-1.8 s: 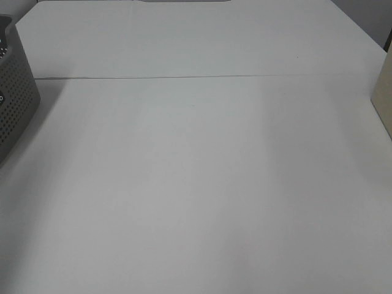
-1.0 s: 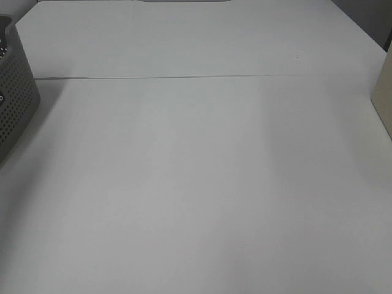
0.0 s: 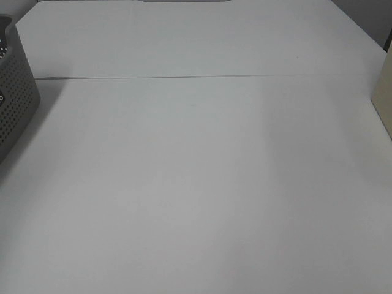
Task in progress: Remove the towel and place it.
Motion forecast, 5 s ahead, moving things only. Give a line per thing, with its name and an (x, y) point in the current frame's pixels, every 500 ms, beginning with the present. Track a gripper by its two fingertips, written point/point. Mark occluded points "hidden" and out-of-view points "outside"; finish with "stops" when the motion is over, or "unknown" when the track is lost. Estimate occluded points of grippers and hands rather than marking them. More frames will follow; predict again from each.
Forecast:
dark navy towel: hidden hidden hidden hidden hidden hidden (14, 31) (35, 34) (62, 39) (73, 46) (71, 53)
right gripper: outside outside outside outside outside outside outside outside outside (258, 103)/(277, 82) (200, 108)/(219, 90)

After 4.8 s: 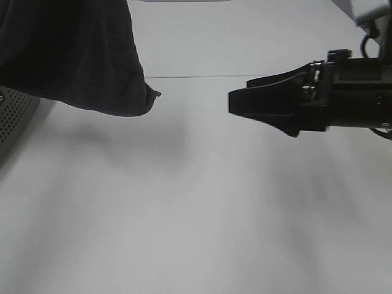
dark navy towel: (71, 53) (72, 53) (71, 54) (70, 54) (84, 45) (106, 41) (157, 56) (174, 71) (178, 73) (184, 67) (189, 66)
right gripper: (229, 102)/(247, 85) (157, 117)/(178, 98) (139, 103)/(157, 86) (129, 101)/(140, 91) (160, 78)/(164, 72) outside outside outside outside outside outside

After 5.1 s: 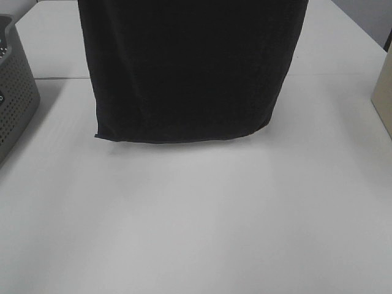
dark navy towel: (190, 66) (196, 67) (204, 42) (206, 44) (214, 77) (216, 132) (208, 181) (208, 204) (210, 209) stops
left gripper: outside outside outside outside outside (64, 119)/(61, 128) (67, 210)/(65, 220) outside outside outside outside
right gripper: outside outside outside outside (348, 36)/(349, 29) (368, 134)/(370, 127) (355, 234)/(357, 227) outside outside outside outside

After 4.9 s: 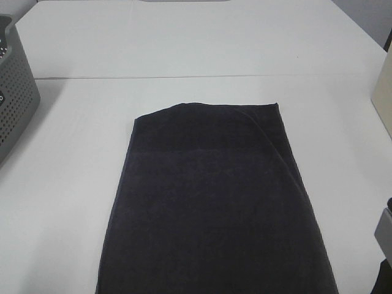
left gripper: outside (28, 58)/(32, 72) (87, 16)/(89, 27) (121, 5)/(120, 10) (127, 43)/(107, 55) (137, 77)/(107, 97) (154, 85)/(127, 111) (163, 85)/(138, 113) (151, 93)/(130, 124) (161, 97)/(136, 125) (164, 95)/(138, 122)
right gripper: outside (313, 134)/(309, 121) (287, 77)/(284, 66) (276, 58)/(272, 49) (265, 81)/(262, 74) (258, 99)/(255, 93) (257, 100)/(254, 94) stops

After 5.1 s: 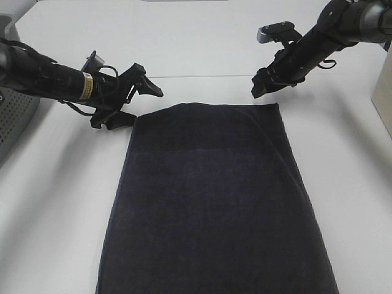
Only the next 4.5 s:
dark navy towel: (213, 209) (213, 209) (213, 209) (213, 209) (214, 209) (218, 209) (219, 209) (218, 209) (214, 204) (213, 198)
left gripper: (163, 94)/(138, 121) (163, 98)/(138, 124) (163, 102)/(138, 127) (164, 100)/(139, 125) (177, 103)/(152, 125) (184, 98)/(164, 115) (179, 105)/(174, 113) (170, 107)/(168, 113) (163, 91)/(160, 97) (162, 91)/(160, 96)
right gripper: (255, 98)/(252, 92) (255, 98)/(252, 92) (255, 98)/(252, 92) (255, 97)/(252, 92) (255, 97)/(252, 92) (254, 102)/(251, 96) (260, 105)/(257, 100) (268, 109)/(263, 105) (260, 99)/(256, 95) (257, 93)/(254, 88)

